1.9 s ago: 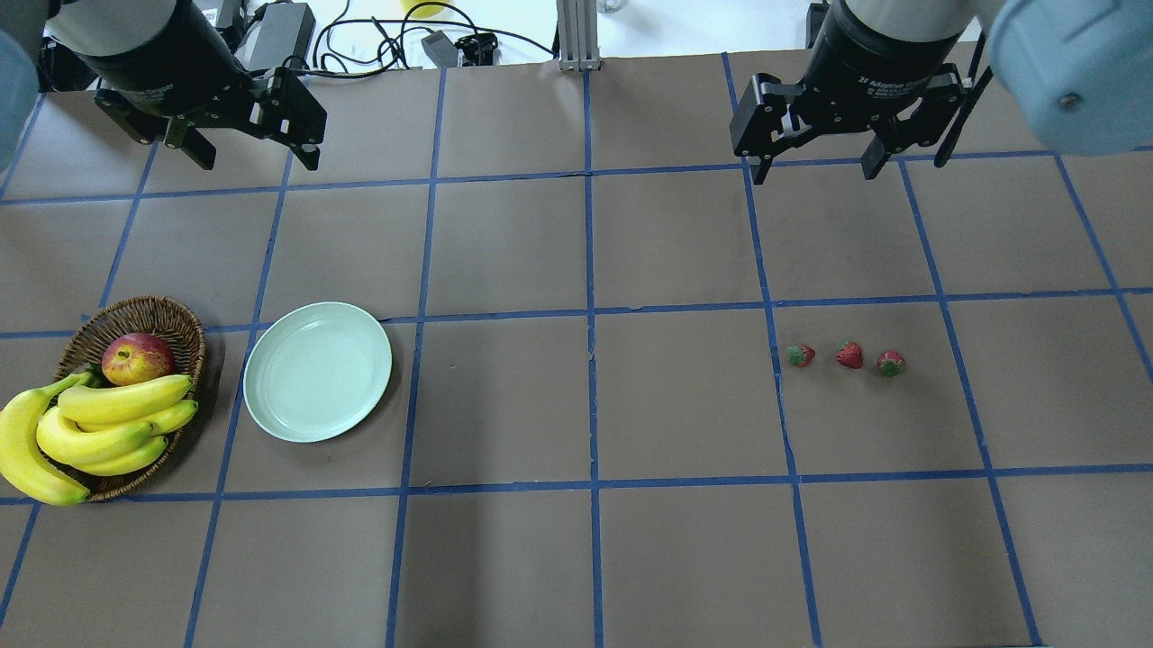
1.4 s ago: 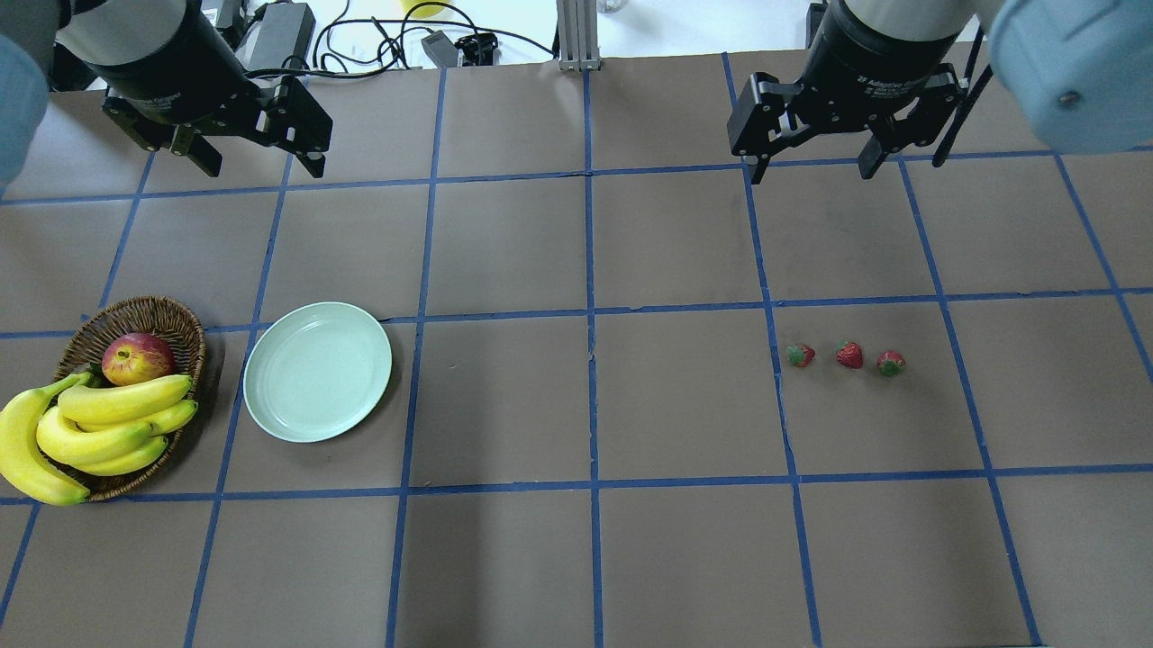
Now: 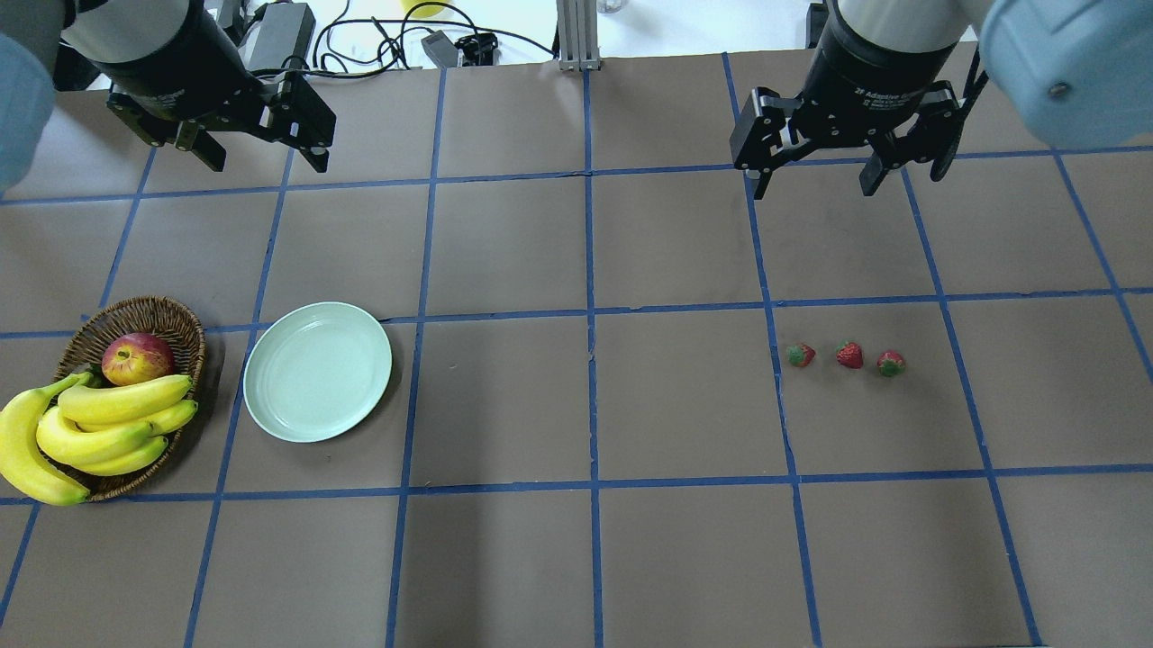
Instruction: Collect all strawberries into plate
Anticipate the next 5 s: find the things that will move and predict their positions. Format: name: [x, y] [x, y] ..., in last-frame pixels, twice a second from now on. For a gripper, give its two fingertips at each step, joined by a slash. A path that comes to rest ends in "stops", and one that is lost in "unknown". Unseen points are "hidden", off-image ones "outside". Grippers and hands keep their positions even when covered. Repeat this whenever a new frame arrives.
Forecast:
robot's right gripper: [759, 191]/[859, 189] [755, 219]/[852, 216] [748, 273]/[829, 270] [789, 321]/[858, 313] [846, 349]/[909, 337] [869, 366]/[927, 355] [877, 376]/[915, 369] [892, 353]/[914, 351] [805, 337]/[829, 338] [634, 342]/[656, 348] [549, 359]/[570, 365]

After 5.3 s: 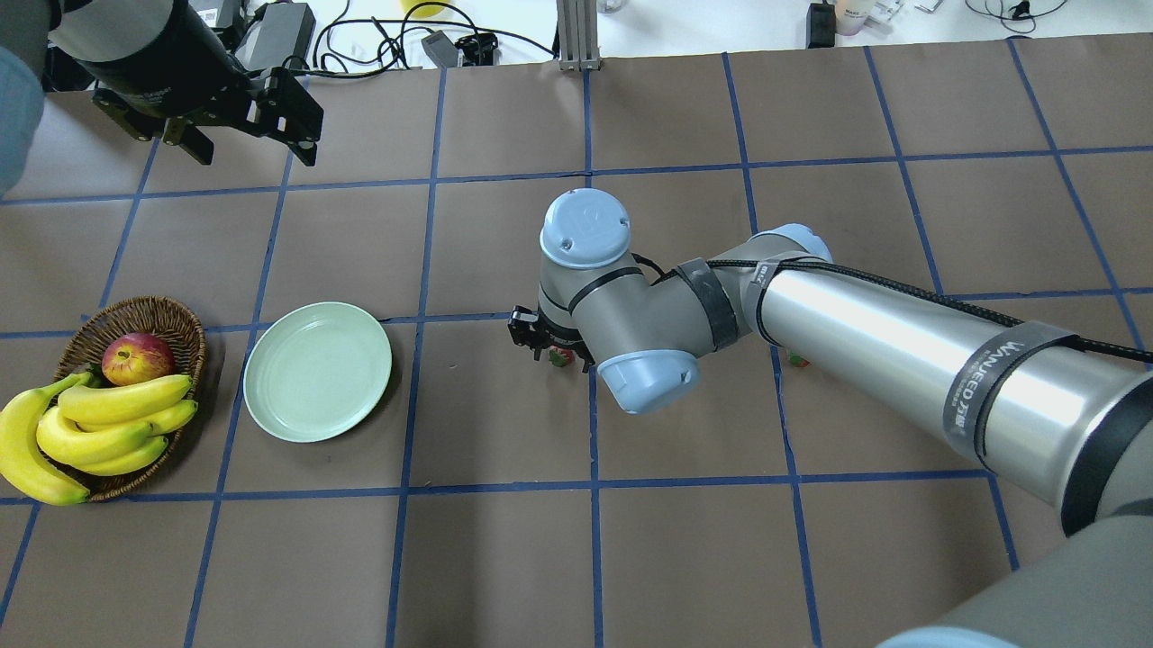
red strawberry: [562, 356] [562, 356] [562, 356] [562, 356] [562, 356] [562, 356] [562, 357] [563, 357] [564, 358] [488, 331] [355, 325]
red strawberry: [800, 355] [800, 355] [800, 355] [800, 355] [800, 355] [800, 355] [774, 353] [725, 349] [677, 346] [638, 353] [532, 356]
robot's left gripper: [215, 158]/[310, 157] [213, 150]/[308, 150] [248, 156]/[340, 149] [397, 224]/[475, 217] [478, 303]/[545, 296] [516, 334]/[580, 328] [541, 346]/[594, 339] [567, 354]/[584, 352] [564, 352]/[581, 351] [485, 323]/[502, 322] [356, 314]/[373, 314]
robot's right gripper: [538, 358]/[579, 369] [577, 308]/[642, 324] [697, 315]/[763, 319] [748, 345]/[811, 340] [769, 361]/[827, 357] [777, 365]/[813, 363] [776, 351]/[803, 351] [703, 337]/[730, 341] [657, 351]/[684, 357] [621, 358]/[647, 366] [522, 357]/[547, 368]

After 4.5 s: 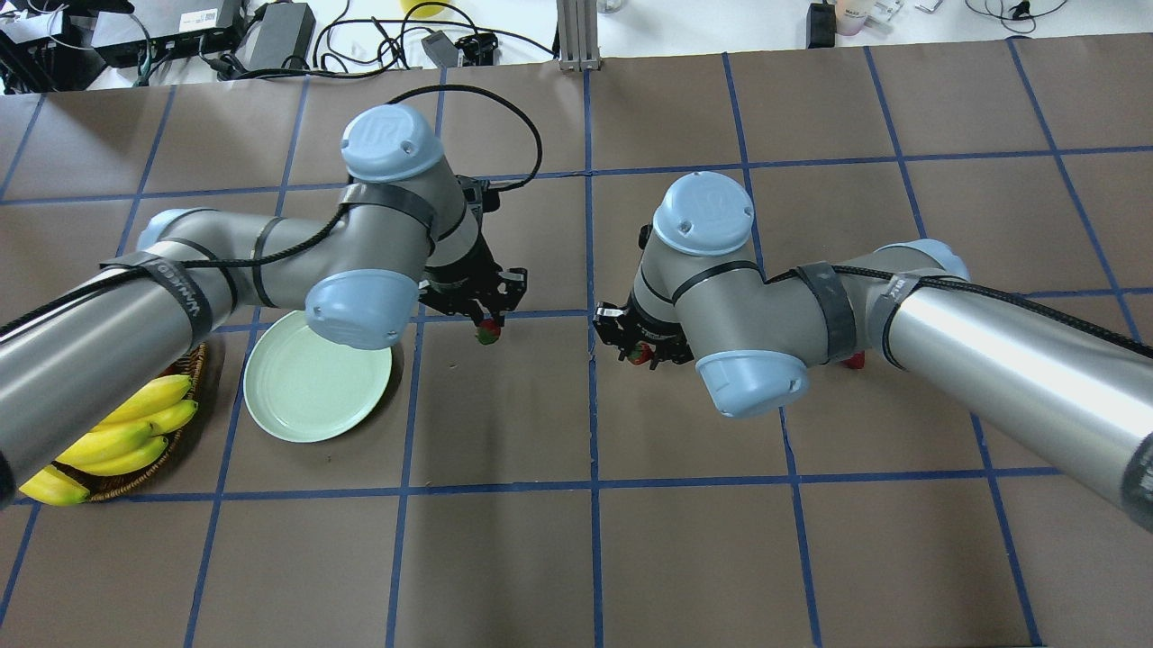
red strawberry: [488, 331] [355, 325] [328, 352] [322, 362] [324, 358] [324, 358] hidden hidden hidden hidden hidden
red strawberry: [638, 353] [532, 356] [501, 373] [492, 380] [494, 380] [494, 380] [494, 380] [494, 380] [488, 375] [471, 361] [438, 343]
red strawberry: [848, 355] hidden hidden [848, 355] [848, 355] [848, 355] [853, 354] [858, 353] [865, 348] [877, 334] [882, 322]
robot's left gripper: [485, 323]/[502, 322] [356, 314]/[373, 314] [315, 336]/[333, 336] [293, 324]/[346, 323] [376, 307]/[442, 304] [456, 355]/[516, 353] [465, 373]/[521, 370] [467, 384]/[522, 382] [478, 385]/[520, 383] [486, 383]/[512, 382] [436, 349]/[463, 347]
robot's right gripper: [621, 358]/[647, 366] [522, 357]/[547, 368] [471, 380]/[496, 392] [500, 346]/[561, 367] [661, 316]/[728, 326] [806, 343]/[867, 338] [825, 361]/[880, 355] [838, 368]/[860, 366] [844, 356]/[866, 354] [857, 337]/[880, 335] [863, 332]/[887, 329]

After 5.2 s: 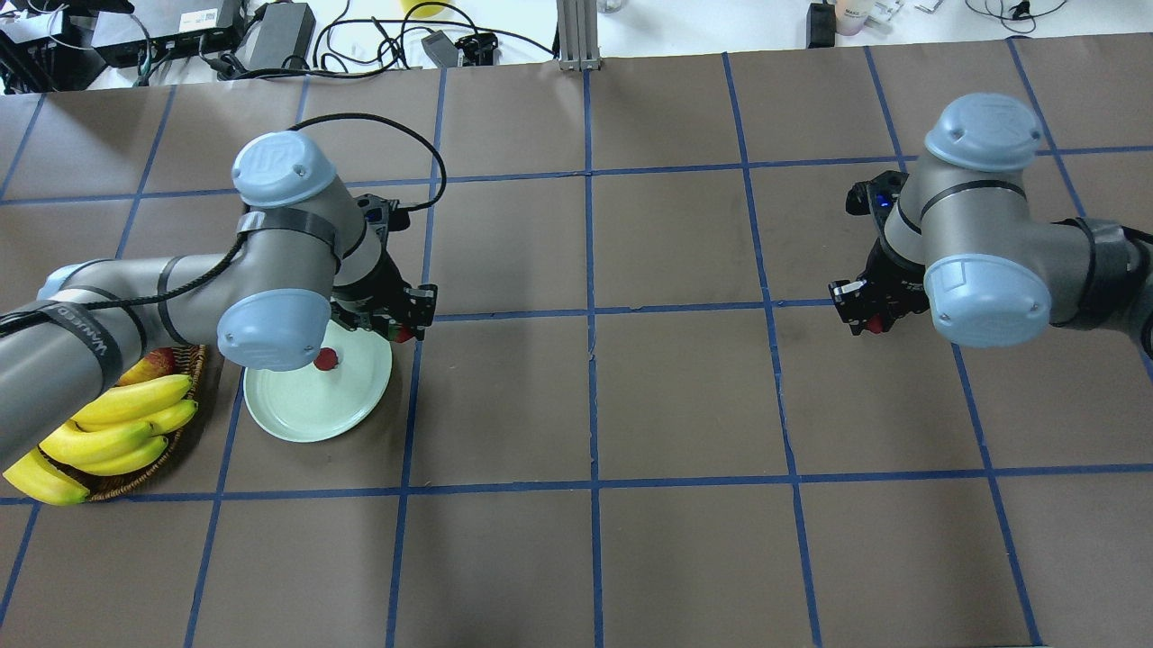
red strawberry: [324, 358] [323, 359] [316, 362] [301, 368] [297, 369] [297, 369] [297, 369] [297, 369] [297, 369] [297, 369] hidden
red strawberry: [400, 331] [336, 334] [343, 347] [354, 342] [357, 340] [357, 340] [357, 340] [357, 340] hidden [357, 340] hidden
red strawberry: [874, 322] [800, 330] [703, 336] [647, 348] [569, 363] [535, 370] stops
robot's left gripper: [397, 338]/[423, 336] [328, 341]/[355, 338] [312, 344]/[349, 340] [278, 322]/[345, 315] [243, 294]/[317, 290] [241, 293]/[316, 289] [264, 287]/[340, 285] [312, 285]/[385, 283] [426, 305]/[495, 299] [497, 345]/[557, 334] [503, 364]/[561, 356]
robot's right gripper: [852, 332]/[876, 329] [781, 341]/[805, 341] [685, 346]/[709, 350] [635, 353]/[658, 360] [548, 371]/[570, 380] [513, 380]/[534, 389] [528, 355]/[574, 369] [661, 280]/[739, 290] [736, 223]/[831, 227] [745, 189]/[844, 186] [748, 176]/[848, 173]

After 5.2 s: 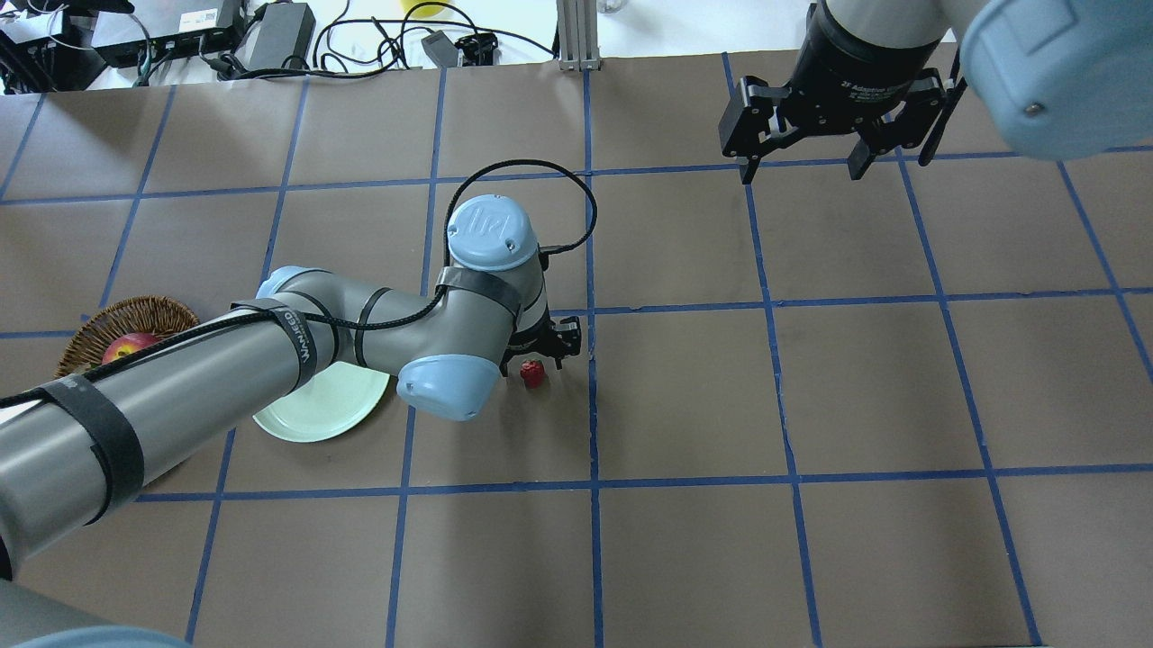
red strawberry: [531, 373] [531, 371] [520, 360] [429, 365] [339, 369] [317, 383] [345, 400] [354, 400] stops
robot's left gripper: [505, 370]/[559, 362] [518, 371]/[551, 365] [516, 350]/[538, 349] [413, 301]/[436, 300] [311, 347]/[333, 346] [296, 370]/[334, 367] [310, 314]/[365, 311] [336, 222]/[400, 217] [261, 159]/[337, 155] [213, 156]/[298, 143] [206, 157]/[305, 144]

